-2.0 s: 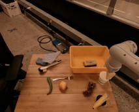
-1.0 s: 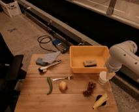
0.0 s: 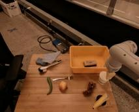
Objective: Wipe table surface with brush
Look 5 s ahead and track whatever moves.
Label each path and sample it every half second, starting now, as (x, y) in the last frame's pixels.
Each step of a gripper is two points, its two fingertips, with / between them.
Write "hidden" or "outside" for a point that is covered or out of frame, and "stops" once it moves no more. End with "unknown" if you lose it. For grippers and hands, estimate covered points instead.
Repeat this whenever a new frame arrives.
robot's right gripper: (108, 80)/(104, 67) (106, 77)/(102, 64) (91, 77)/(86, 63) (87, 78)/(81, 64) (85, 76)/(79, 63) (71, 73)/(64, 60) (57, 70)/(50, 58) (57, 70)/(49, 58) (54, 71)/(48, 60) (52, 74)/(46, 64) (48, 76)/(42, 67)

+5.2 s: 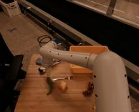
white dish brush with black bristles: (49, 67) (49, 67) (49, 67) (49, 67) (49, 67) (49, 68) (49, 69) stops
grey cloth: hidden (51, 58) (51, 58) (51, 58) (52, 58) (53, 59) (54, 59) (54, 60) stops
robot's right gripper: (49, 76)/(42, 67) (50, 76)/(45, 67) (52, 76)/(47, 67) (53, 73)/(49, 65) (53, 71)/(48, 63) (50, 71)/(47, 67) (49, 69)/(48, 69) (48, 73)/(48, 72) (50, 74)/(49, 73) (50, 71)/(49, 70) (45, 74)/(44, 73)

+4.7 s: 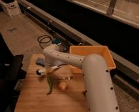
white dish brush with black bristles: (48, 70) (49, 70) (50, 70) (52, 70) (47, 72) (48, 75) (49, 75) (49, 69) (50, 67) (50, 71) (51, 77)
green chili pepper: (50, 86) (50, 86) (50, 86) (50, 87) (50, 87) (50, 87) (50, 87) (50, 87) (50, 87) (51, 88) (51, 91)
robot's right gripper: (47, 71)/(46, 71) (45, 76)/(45, 76) (52, 75)/(51, 74) (50, 72)/(50, 71) (45, 73)/(45, 72) (47, 76)/(47, 76) (48, 76)/(48, 75) (48, 71)/(48, 71) (48, 68)/(47, 67) (47, 76)/(47, 75) (49, 84)/(48, 83)

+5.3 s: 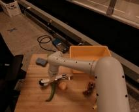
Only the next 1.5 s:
white dish brush with black bristles: (51, 80) (50, 80) (49, 80) (47, 80)
robot's right gripper: (50, 82)/(50, 81) (49, 74)/(49, 73) (44, 77)/(44, 76) (46, 81)/(46, 80)

